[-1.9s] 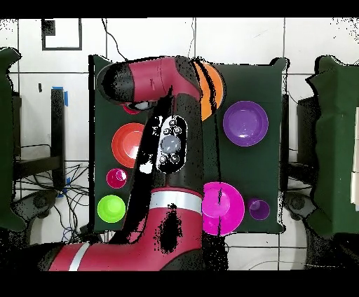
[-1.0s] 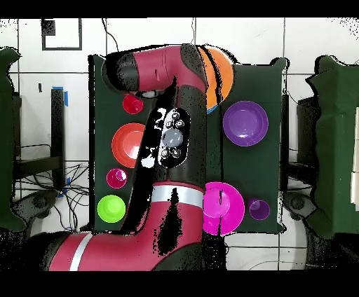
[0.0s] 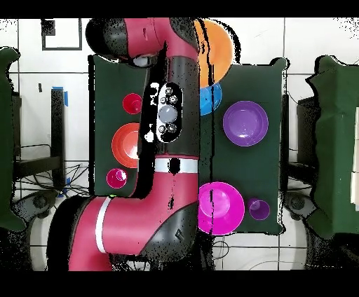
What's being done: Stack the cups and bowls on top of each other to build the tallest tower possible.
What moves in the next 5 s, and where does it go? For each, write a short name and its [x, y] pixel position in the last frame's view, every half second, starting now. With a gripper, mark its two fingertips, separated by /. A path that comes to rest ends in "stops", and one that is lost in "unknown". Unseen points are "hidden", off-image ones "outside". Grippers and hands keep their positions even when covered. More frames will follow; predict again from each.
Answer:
large orange bowl: [199, 54] [200, 53] [206, 51] [213, 52] [212, 54] [202, 57] [189, 60] [187, 63] [194, 58] [204, 56] [202, 64]
gripper: [171, 48]/[171, 48] [171, 46]/[171, 46] [179, 48]/[179, 48] [188, 55]/[188, 55] [188, 63]/[188, 63] [179, 68]/[179, 68] [165, 71]/[165, 71] [160, 73]/[160, 73] [168, 59]/[168, 59] [177, 56]/[177, 56] [176, 68]/[176, 68]

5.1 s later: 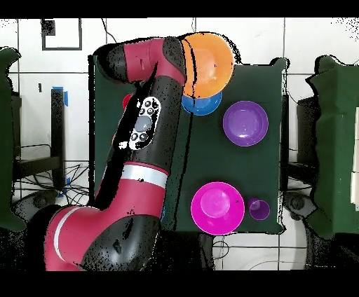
large orange bowl: [201, 66] [196, 70] [201, 73] [204, 74] [207, 75] [211, 78] [212, 80] [207, 82] [204, 83] stops
gripper: [174, 71]/[174, 71] [171, 77]/[171, 77] [177, 80]/[177, 80] [179, 80]/[179, 80] [183, 82]/[183, 82] [185, 84]/[185, 84] [186, 88]/[186, 88] [181, 91]/[181, 91] [180, 92]/[180, 92] stops

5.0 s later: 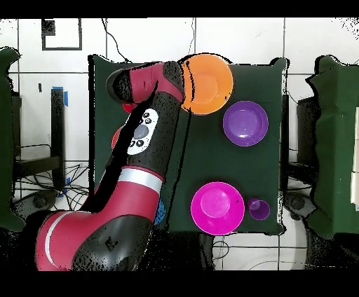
large orange bowl: [203, 85] [203, 86] [203, 86] [203, 86] [203, 87] [203, 92] stops
gripper: [179, 93]/[179, 93] [179, 95]/[179, 95] [179, 95]/[179, 95] [179, 95]/[179, 95] [178, 96]/[181, 95] [175, 96]/[184, 94] [175, 99]/[185, 96] [175, 101]/[184, 98] [173, 101]/[183, 99] [168, 98]/[179, 96] [164, 95]/[175, 92]

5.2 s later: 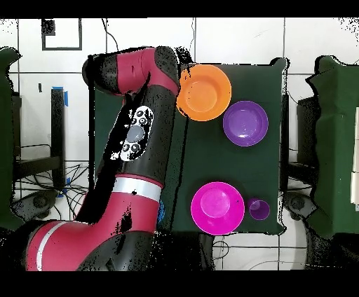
gripper: [164, 94]/[175, 92] [165, 92]/[176, 90] [165, 91]/[176, 89] [165, 72]/[177, 70] [170, 61]/[182, 58] [180, 46]/[194, 42] [191, 42]/[205, 37] [202, 46]/[215, 41] [207, 44]/[220, 38] [212, 43]/[225, 36] [217, 37]/[231, 29]

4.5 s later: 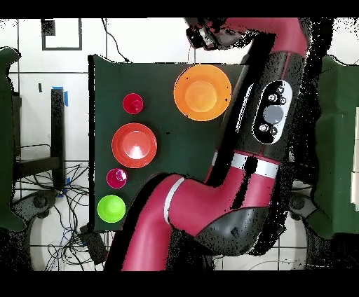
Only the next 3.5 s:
gripper: [212, 42]/[225, 35] [217, 37]/[231, 29] [204, 48]/[218, 40] [180, 67]/[193, 58] [189, 71]/[202, 62] [205, 80]/[218, 72] [205, 85]/[218, 77] [207, 73]/[219, 66]

